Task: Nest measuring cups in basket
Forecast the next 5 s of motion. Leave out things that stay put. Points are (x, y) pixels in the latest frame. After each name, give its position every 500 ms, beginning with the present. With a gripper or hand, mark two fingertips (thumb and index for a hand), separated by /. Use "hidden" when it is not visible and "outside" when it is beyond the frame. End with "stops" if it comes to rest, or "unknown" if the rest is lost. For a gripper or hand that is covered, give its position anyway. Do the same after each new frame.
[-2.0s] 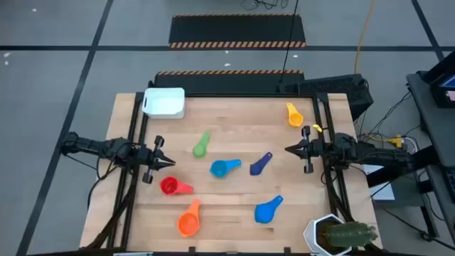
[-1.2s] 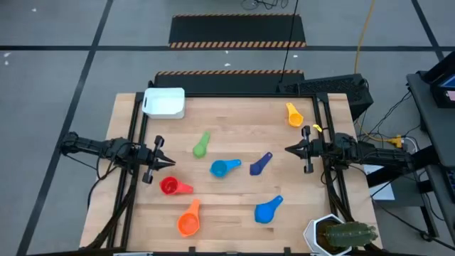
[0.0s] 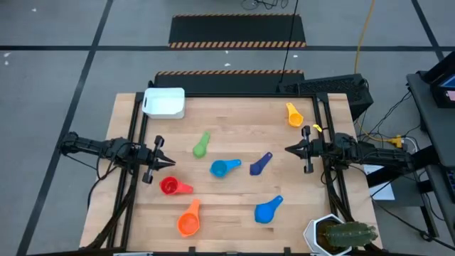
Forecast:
robot's left gripper: (175, 164)/(175, 165) (175, 164)/(175, 165) (175, 164)/(175, 165) (175, 164)/(175, 165) (175, 164)/(175, 165) (175, 163)/(175, 165) (171, 159)/(171, 160) (172, 146)/(172, 147) (184, 152)/(183, 157) (196, 177)/(195, 182) (197, 191)/(197, 198)

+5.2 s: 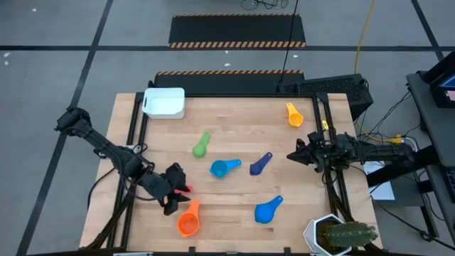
orange measuring cup: (189, 220) (189, 220) (189, 221) (189, 222) (188, 223) (186, 225) (181, 226) stops
red measuring cup: (174, 186) (174, 186) (174, 186) (177, 187) (182, 190) (187, 192) stops
robot's left gripper: (189, 191)/(189, 199) (186, 195)/(188, 202) (186, 199)/(190, 207) (188, 203)/(194, 211) (193, 204)/(199, 212) (200, 211)/(204, 219) (199, 212)/(202, 221) (198, 212)/(198, 220) (199, 216)/(200, 227) (180, 234)/(179, 246) (173, 231)/(172, 246)
robot's right gripper: (287, 159)/(287, 159) (282, 170)/(282, 170) (270, 186)/(270, 186) (261, 197)/(261, 197) stops

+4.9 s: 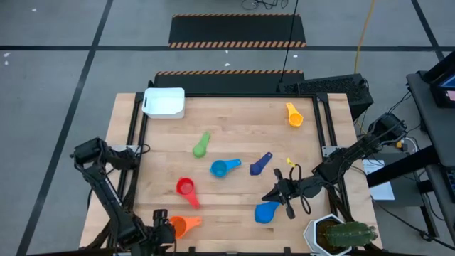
orange measuring cup: (181, 226) (180, 227) (183, 217) (199, 190) (214, 163) (221, 152) (226, 146) (229, 143) (227, 143) (206, 116) (178, 85)
robot's left gripper: (173, 231)/(172, 246) (174, 232)/(172, 243) (178, 229)/(178, 230) (188, 211)/(188, 212) (207, 171)/(207, 171) (220, 155)/(220, 155) (224, 152)/(224, 153) (223, 152)/(223, 152) (222, 151)/(222, 152) (200, 125)/(200, 126) (173, 96)/(173, 97)
robot's right gripper: (262, 199)/(262, 199) (262, 199)/(262, 199) (262, 198)/(262, 198) (261, 195)/(261, 195) (260, 186)/(260, 186) (259, 179)/(259, 179) (259, 175)/(259, 175) (260, 174)/(260, 174) (259, 170)/(259, 170) stops

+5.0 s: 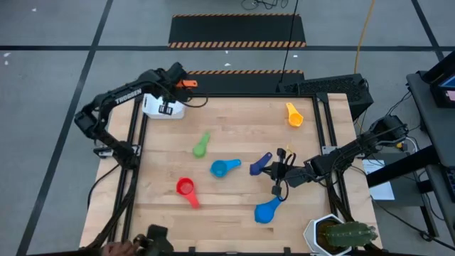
orange measuring cup: (178, 85) (176, 89) (177, 95) (184, 98) (184, 96) (178, 97) (179, 101) stops
white plastic basket: (164, 103) (164, 103) (165, 103) (176, 105) stops
human hand: (135, 252)/(137, 243) (135, 253)/(137, 246) (144, 253)/(146, 244) (157, 254)/(160, 247) (146, 255)/(149, 250) (138, 254)/(141, 248) (141, 253)/(141, 244) (140, 252)/(138, 239) (141, 253)/(143, 242) outside outside
robot's left gripper: (173, 96)/(173, 97) (170, 102)/(170, 102) (171, 108)/(171, 109) (186, 112)/(186, 112) (178, 105)/(178, 105) (175, 112)/(175, 112) (175, 115)/(175, 115) (175, 112)/(174, 116) (174, 105)/(173, 111) (180, 118)/(180, 124) (207, 152)/(207, 155)
robot's right gripper: (260, 169)/(260, 169) (260, 169)/(260, 169) (260, 169)/(260, 169) (260, 169)/(260, 169) (260, 169)/(260, 169) (260, 169)/(260, 169) (260, 171)/(260, 171) (260, 171)/(260, 171) (260, 172)/(260, 172) (259, 186)/(259, 184) (276, 204)/(276, 197)

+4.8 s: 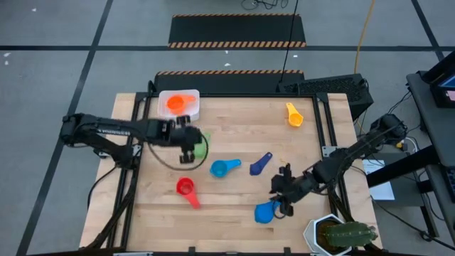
large blue measuring cup: (267, 210) (267, 210) (267, 210) (266, 212) (266, 212) (265, 213) (256, 206) (250, 199) (249, 191) (251, 187) (253, 188)
robot's left gripper: (198, 138)/(198, 143) (212, 167)/(212, 171) (214, 172)/(214, 176) (214, 172)/(214, 176) (217, 163)/(217, 167) (220, 154)/(220, 158) (222, 149)/(222, 153) (223, 158)/(223, 162) (224, 168)/(223, 172) (232, 181)/(231, 185) (241, 180)/(236, 193)
robot's right gripper: (270, 199)/(270, 194) (277, 197)/(281, 191) (277, 200)/(281, 195) (277, 203)/(280, 198) (278, 200)/(279, 198) (276, 198)/(276, 197) (267, 192)/(267, 192) (264, 183)/(264, 183) (265, 175)/(265, 175) (269, 175)/(269, 175) (273, 179)/(273, 179)

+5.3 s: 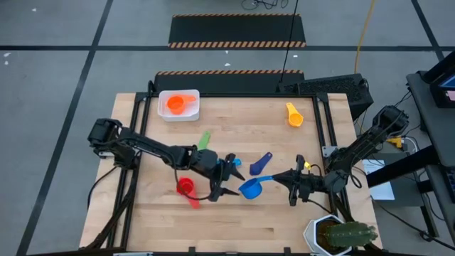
large blue measuring cup: (253, 187) (252, 184) (252, 184) (248, 176) (235, 154) (207, 114) (192, 100) (180, 93) (177, 95) (177, 98) (177, 100)
robot's left gripper: (244, 181)/(239, 195) (247, 185)/(243, 194) (245, 188)/(243, 191) (243, 187)/(243, 188) (226, 166)/(226, 167) (202, 121)/(202, 122) (183, 100)/(183, 101) (178, 102)/(178, 103) (175, 105)/(175, 106) stops
robot's right gripper: (273, 177)/(273, 177) (272, 175)/(272, 175) (272, 175)/(272, 175) (272, 176)/(273, 171) (272, 171)/(277, 159) (272, 171)/(276, 159) (271, 168)/(276, 156) (270, 166)/(275, 154) stops

